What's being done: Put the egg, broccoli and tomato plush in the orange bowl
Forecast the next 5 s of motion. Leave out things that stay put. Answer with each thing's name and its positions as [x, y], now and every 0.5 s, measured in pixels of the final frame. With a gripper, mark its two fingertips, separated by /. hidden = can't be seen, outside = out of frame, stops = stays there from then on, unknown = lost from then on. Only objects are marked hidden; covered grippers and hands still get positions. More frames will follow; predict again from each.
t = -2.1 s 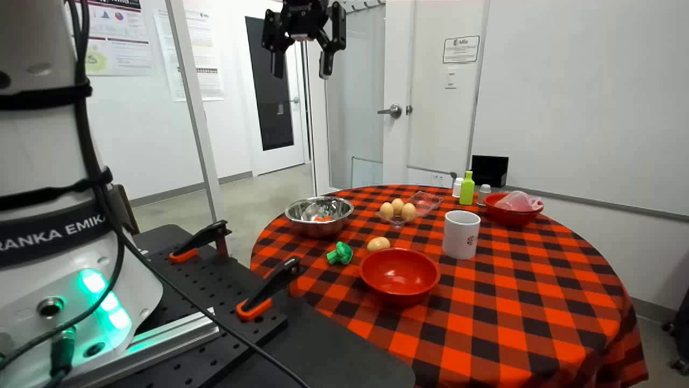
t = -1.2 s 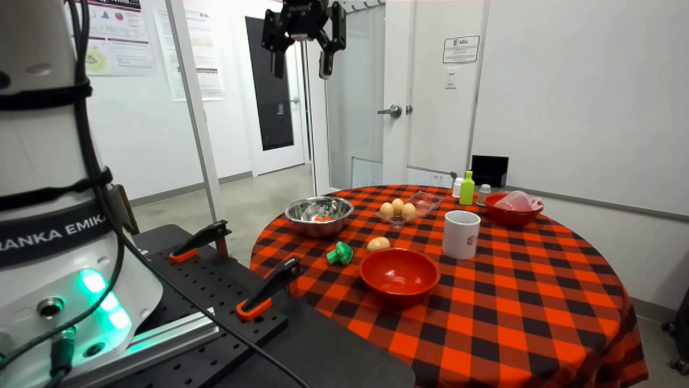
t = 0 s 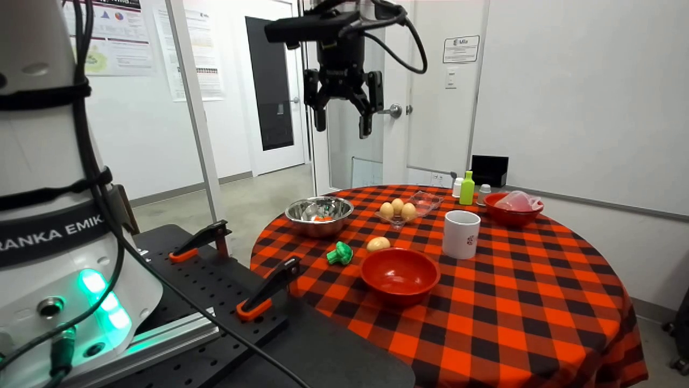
gripper: [364, 137]/[324, 132] [375, 179]/[338, 166] [370, 204]/[337, 190] [384, 228]/[354, 214] [401, 242]/[373, 227] [397, 248]/[371, 234] [391, 251]/[367, 237] [387, 254]/[367, 241] [384, 253]/[372, 246] [383, 251]/[371, 244] [387, 238]/[374, 232]

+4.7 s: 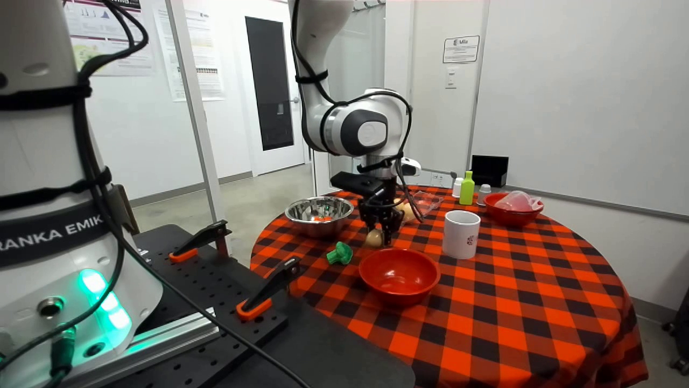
beige egg: [376, 238] [388, 231] [394, 235] [392, 255] [392, 272] [396, 278] [400, 279] [399, 276] [401, 276] [408, 279] [411, 281]
gripper: [385, 245]/[372, 239] [393, 235]/[380, 228] [411, 243]/[398, 235] [405, 263]/[392, 253] [402, 283]/[390, 271] [407, 290]/[390, 274] [412, 287]/[387, 263] [408, 259]/[383, 240] [391, 233]/[366, 219] [364, 230]/[341, 217] [342, 229]/[326, 215]

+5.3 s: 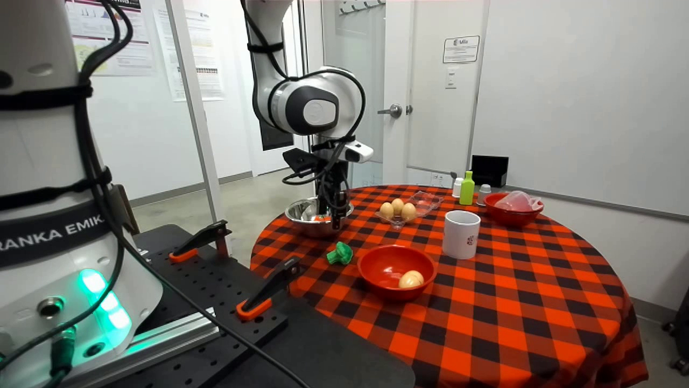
green toy broccoli: [340, 254] [340, 254] [340, 254] [340, 254] [340, 254] [340, 254] [340, 253] [340, 251] [341, 242] [354, 228] [377, 226]
gripper: [335, 230]/[323, 215] [334, 236]/[324, 220] [338, 247]/[329, 230] [344, 256]/[333, 237] [346, 259]/[335, 239] [349, 260]/[336, 240] [346, 262]/[337, 246] [345, 260]/[338, 248] [346, 250]/[338, 239] [358, 235]/[349, 224] [385, 233]/[376, 222]

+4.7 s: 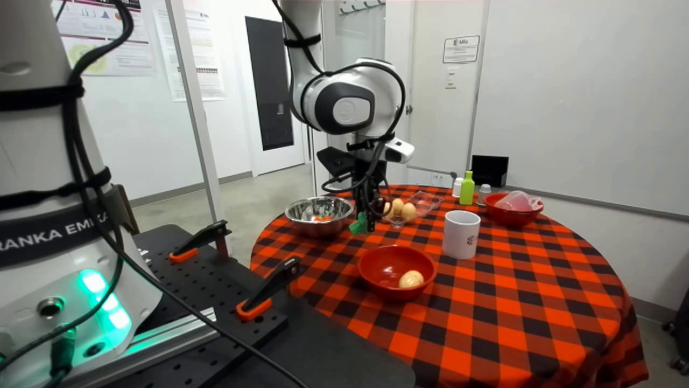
green toy broccoli: [363, 223] [389, 229] [398, 240] [403, 255] [398, 266] stops
gripper: [369, 232]/[360, 221] [398, 237]/[387, 226] [410, 246]/[398, 234] [413, 267]/[401, 253] [414, 272]/[397, 253] [414, 269]/[393, 247] [406, 243]/[382, 227] [380, 214]/[351, 203] [360, 199]/[328, 191] [350, 199]/[319, 194] [345, 204]/[314, 201]

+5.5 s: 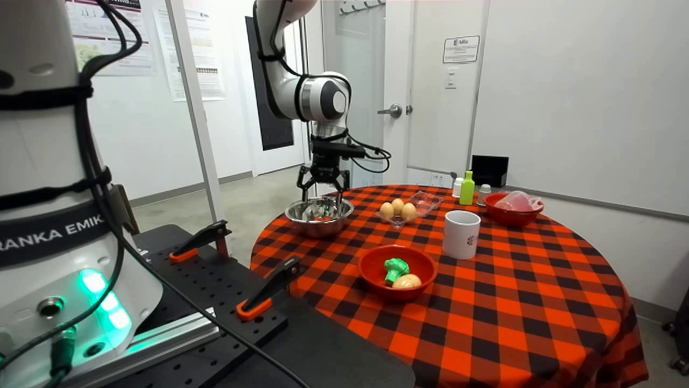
red tomato plush: [323, 223] [323, 223] [323, 223] [323, 223] [323, 223] [323, 223] [324, 223] [326, 223] [335, 214] [351, 198] [377, 209]
gripper: [337, 205]/[308, 204] [332, 207]/[304, 207] [331, 210]/[304, 211] [331, 212]/[305, 213] [334, 214]/[308, 215] [335, 218]/[309, 220] [333, 223]/[313, 224] [333, 223]/[316, 224] [341, 214]/[324, 215] [359, 198]/[340, 200] [389, 210]/[365, 209]

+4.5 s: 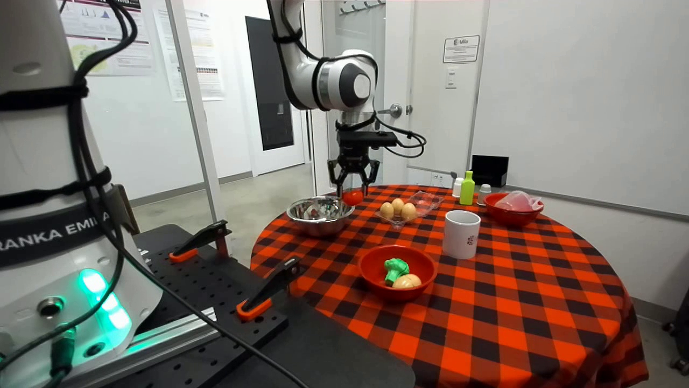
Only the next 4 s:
red tomato plush: [352, 197] [378, 211] [391, 233] [389, 247] [388, 261] [388, 266] [383, 275] stops
gripper: [361, 198]/[341, 199] [391, 212]/[367, 211] [405, 235]/[380, 231] [406, 252]/[381, 246] [403, 266]/[379, 258] [403, 270]/[380, 261] [412, 269]/[376, 256] [411, 265]/[375, 252] [404, 246]/[368, 236]

